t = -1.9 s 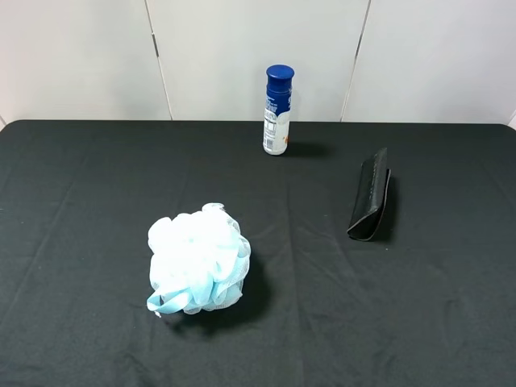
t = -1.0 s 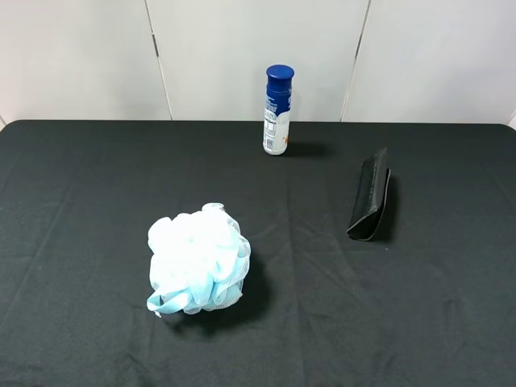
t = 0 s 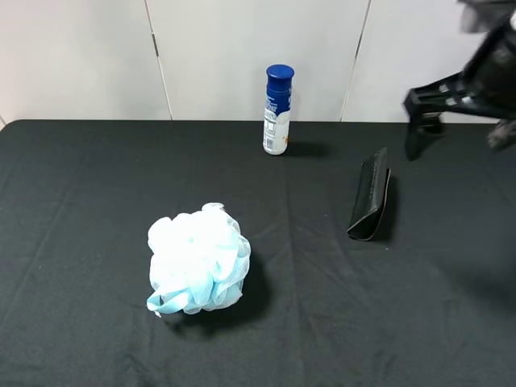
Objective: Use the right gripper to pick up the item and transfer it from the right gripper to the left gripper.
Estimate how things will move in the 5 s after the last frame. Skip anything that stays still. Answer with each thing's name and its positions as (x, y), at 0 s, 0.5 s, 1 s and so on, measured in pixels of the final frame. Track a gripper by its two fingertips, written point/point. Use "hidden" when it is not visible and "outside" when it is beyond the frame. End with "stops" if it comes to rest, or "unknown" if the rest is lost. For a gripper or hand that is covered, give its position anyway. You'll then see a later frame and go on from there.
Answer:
black leather glasses case: (370, 196) (370, 196) (370, 196) (370, 196) (370, 196) (367, 196) (367, 183) (370, 165) (383, 141) (359, 145) (315, 163)
right gripper: (411, 159)/(493, 149) (362, 184)/(432, 187) (335, 202)/(397, 208) (331, 218)/(391, 226) (332, 221)/(390, 228) (348, 222)/(376, 226) (357, 210)/(377, 212) (368, 194)/(387, 194) (400, 175)/(416, 171) (386, 176)/(399, 168) (352, 189)/(360, 177)

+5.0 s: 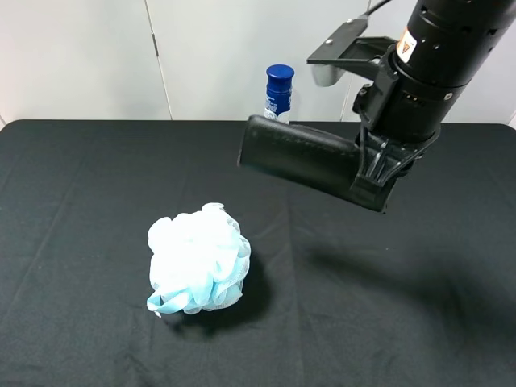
black leather glasses case: (315, 163) (295, 176) (286, 184) (286, 185) (281, 183) (278, 185) (267, 183) (253, 182) (239, 181) (237, 186) (238, 193)
right gripper: (352, 189)/(360, 177) (343, 192)/(349, 178) (339, 195)/(341, 180) (337, 195)/(339, 180) (330, 192)/(331, 177) (325, 193)/(326, 177) (312, 193)/(313, 177) (299, 193)/(300, 177) (285, 193)/(287, 177) (297, 206)/(293, 170) (313, 220)/(302, 160)
left gripper: outside outside outside outside (25, 219)/(0, 137) (159, 231)/(129, 148) (210, 229)/(180, 152) (208, 223)/(187, 167) (206, 216)/(195, 181) (204, 213)/(195, 183) (202, 210)/(194, 183)

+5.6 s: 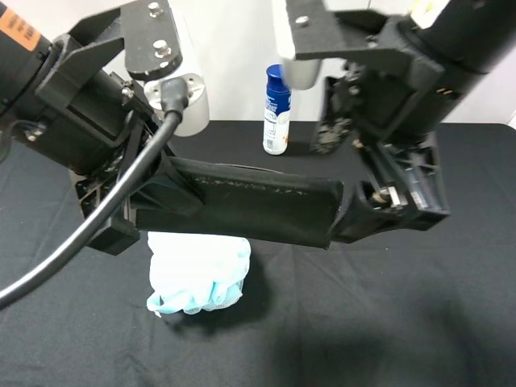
black leather glasses case: (238, 202) (239, 202) (239, 202) (239, 202) (239, 202) (237, 197) (222, 168) (208, 139) (146, 95) (117, 113) (133, 157)
right gripper: (332, 237)/(314, 149) (381, 198)/(382, 107) outside outside outside outside outside outside outside outside outside
left gripper: (200, 206)/(193, 182) (200, 206)/(194, 182) (201, 206)/(194, 182) (201, 206)/(195, 182) (201, 206)/(195, 182) (199, 201)/(193, 177) (187, 171)/(180, 151) (175, 142)/(168, 125) (128, 92)/(120, 81) (111, 115)/(101, 104) (132, 164)/(121, 152)

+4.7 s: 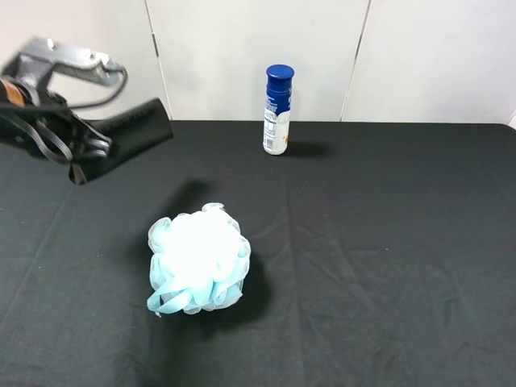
black leather glasses case: (122, 141) (142, 169) (148, 171) (139, 173) (127, 175) stops
left gripper: (118, 149)/(107, 138) (143, 174)/(132, 163) (149, 180)/(137, 167) (153, 185)/(127, 162) (150, 183)/(109, 150) (124, 166)/(86, 134) (71, 158)/(50, 123) outside outside outside outside

